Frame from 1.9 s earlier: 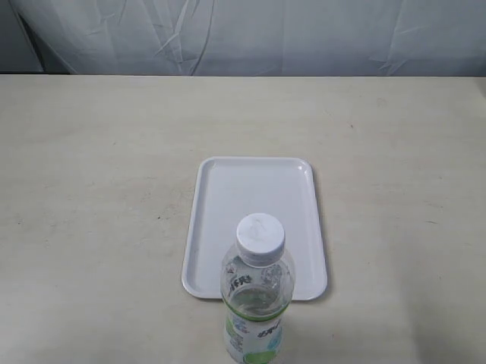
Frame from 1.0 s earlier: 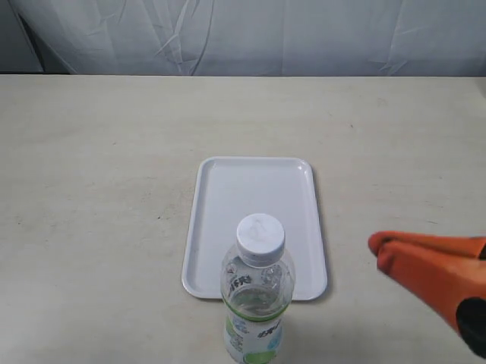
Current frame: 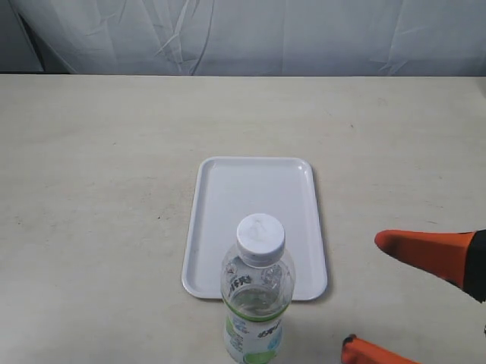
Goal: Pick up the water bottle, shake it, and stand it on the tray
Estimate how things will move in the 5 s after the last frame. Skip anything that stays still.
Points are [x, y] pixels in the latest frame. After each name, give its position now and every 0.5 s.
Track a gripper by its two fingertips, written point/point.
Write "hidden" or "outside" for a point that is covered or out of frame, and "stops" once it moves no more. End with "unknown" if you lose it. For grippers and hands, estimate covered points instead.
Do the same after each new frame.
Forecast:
clear water bottle with white cap: [257, 293] [257, 293] [257, 293] [257, 293] [254, 292] [253, 291] [253, 291] [251, 290] [247, 277] [243, 250] [245, 194]
robot's right gripper: [345, 343]/[388, 242] [346, 264]/[391, 182] [313, 346]/[329, 233] [273, 332]/[291, 235] [243, 335]/[264, 248] [249, 326]/[274, 249] [250, 326]/[275, 248] [242, 315]/[268, 238] [221, 333]/[245, 268] [225, 308]/[241, 269] [232, 198]/[257, 156]

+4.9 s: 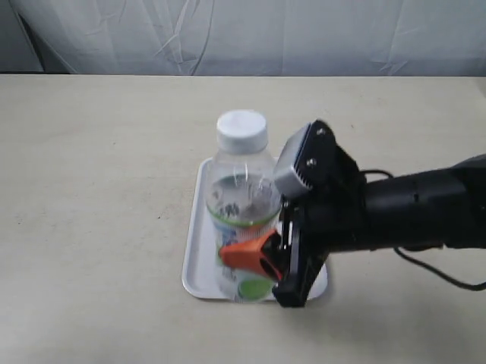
clear water bottle with white cap: [243, 209] [254, 137] [249, 151] [244, 166] [239, 180] [230, 167] [201, 148] [244, 122] [242, 176] [239, 175] [233, 140]
robot's right gripper: [223, 255]/[243, 211] [229, 183]/[258, 156] [221, 131]/[256, 104] [214, 54]/[257, 23] [213, 220]/[241, 192] [268, 178]/[305, 163] [177, 188]/[215, 162] [226, 159]/[264, 135] [228, 211]/[261, 186] [225, 213]/[258, 187] [211, 165]/[245, 141]

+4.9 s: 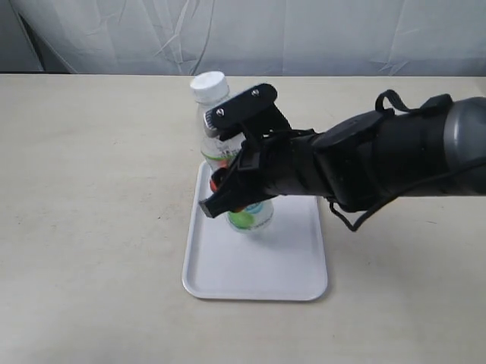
clear water bottle with white cap: [231, 154] [246, 103] [266, 131] [259, 161] [253, 164] [248, 167] stops
robot's right gripper: [214, 181]/[248, 156] [220, 105]/[261, 92] [235, 152]/[274, 142] [225, 186]/[261, 170] [226, 188]/[262, 172] [222, 194]/[262, 175] [205, 201]/[260, 170] [196, 152]/[258, 119] [199, 76]/[274, 33] [228, 73]/[270, 49] [299, 39]/[299, 39]

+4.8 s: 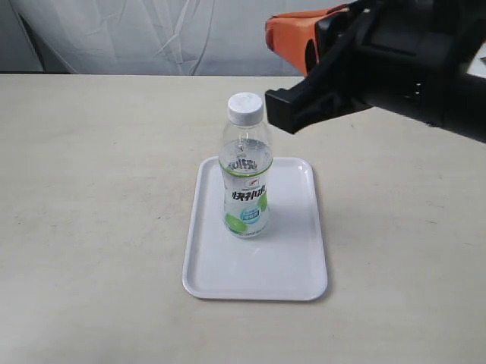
robot's right gripper: [275, 26]/[275, 26] [349, 42]/[349, 42] [349, 60]/[349, 60] outside outside outside outside outside stops

